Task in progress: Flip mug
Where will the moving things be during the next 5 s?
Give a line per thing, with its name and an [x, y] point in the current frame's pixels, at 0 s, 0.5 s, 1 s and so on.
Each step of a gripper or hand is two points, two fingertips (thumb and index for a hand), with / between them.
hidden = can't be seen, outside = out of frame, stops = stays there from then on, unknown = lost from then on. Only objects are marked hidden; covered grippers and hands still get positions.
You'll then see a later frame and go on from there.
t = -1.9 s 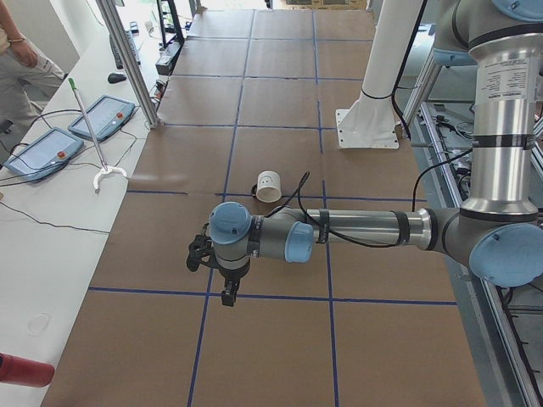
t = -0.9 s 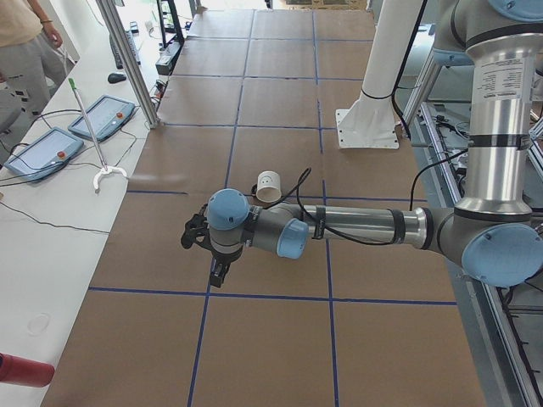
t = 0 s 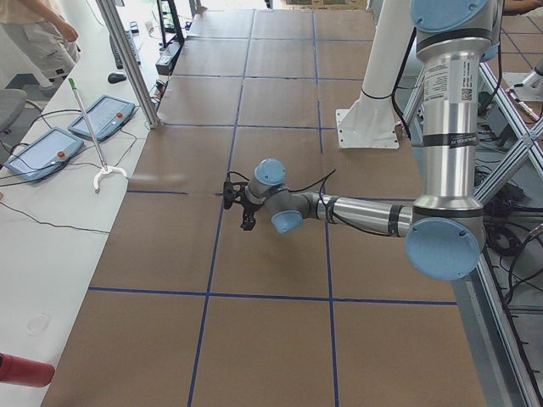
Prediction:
white mug with black handle: hidden hidden hidden [268, 185] [268, 178] [267, 171] [267, 160] [266, 146] [263, 136] [262, 129] [264, 126]
black robot gripper: [246, 231]/[249, 226] [254, 214]/[256, 213] [262, 197]/[263, 201] [267, 183]/[267, 190] [268, 176]/[268, 182] [268, 168]/[268, 174] [268, 156]/[268, 162] [266, 141]/[266, 146] [264, 130]/[263, 134] [263, 122]/[262, 125] [264, 120]/[264, 120]
human hand on the left: [76, 35]/[73, 42] outside outside outside outside [6, 47]/[3, 54] [7, 59]/[4, 65] [8, 78]/[6, 83] [11, 83]/[9, 89] [20, 83]/[19, 89] [41, 74]/[42, 80]
human hand on the right: outside outside outside [60, 35]/[65, 42] [66, 35]/[71, 42] [72, 34]/[77, 42] [68, 39]/[73, 47] [56, 49]/[62, 56] [56, 46]/[62, 52] [61, 42]/[67, 48] [72, 39]/[81, 43]

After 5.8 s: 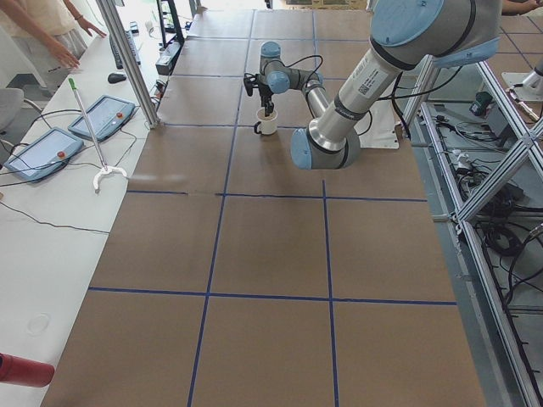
black robot gripper: [266, 116]/[268, 113] [258, 116]/[261, 112] [238, 149]/[238, 145] [211, 225]/[207, 220] [220, 274]/[217, 268] [225, 303]/[224, 297] [226, 304]/[226, 298] [227, 305]/[227, 299] stops
human hand on the left: [75, 58]/[80, 65] [78, 61]/[83, 67] [80, 62]/[85, 68] [80, 62]/[85, 68] [79, 63]/[84, 70] [78, 65]/[82, 72] [75, 67]/[79, 75] [73, 71]/[74, 79] [73, 78]/[69, 84] [71, 80]/[68, 86] [69, 81]/[67, 88]
human hand on the right: [91, 35]/[103, 36] [91, 35]/[102, 38] [91, 34]/[102, 38] [93, 34]/[104, 36] [93, 34]/[104, 36] [91, 36]/[103, 38] [87, 40]/[99, 43] [82, 45]/[96, 48] stops

